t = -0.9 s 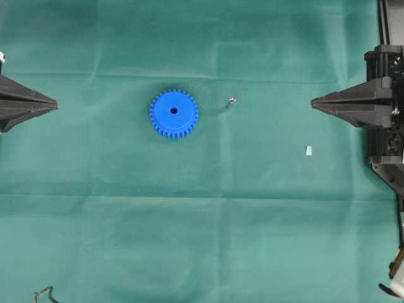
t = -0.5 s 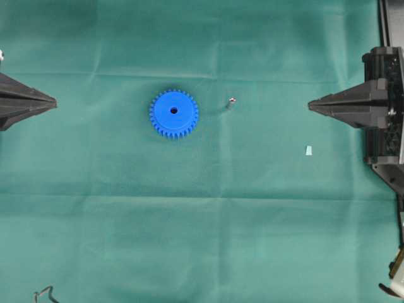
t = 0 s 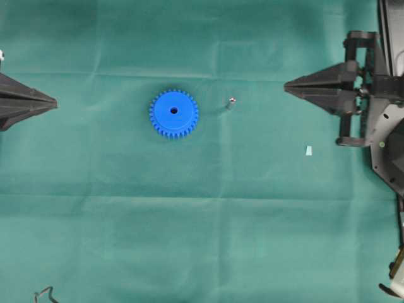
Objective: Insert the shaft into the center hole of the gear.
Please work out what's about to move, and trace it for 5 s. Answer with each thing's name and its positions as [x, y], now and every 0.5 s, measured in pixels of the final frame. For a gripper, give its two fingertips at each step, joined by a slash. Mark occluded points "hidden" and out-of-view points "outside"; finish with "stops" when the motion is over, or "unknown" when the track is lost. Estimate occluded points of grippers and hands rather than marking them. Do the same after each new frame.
small metal shaft: [231, 103] [231, 103] [231, 103] [231, 103] [231, 99] [227, 93] [207, 96] [186, 98] [172, 100] stops
robot's right gripper: [290, 94]/[290, 82] [241, 106]/[248, 65] [226, 111]/[235, 77] [225, 111]/[234, 79] [228, 99]/[230, 93] [227, 94]/[229, 87] [230, 88]/[232, 80] [186, 100]/[188, 92] [169, 103]/[171, 96] [168, 105]/[170, 98] [167, 106]/[169, 99]

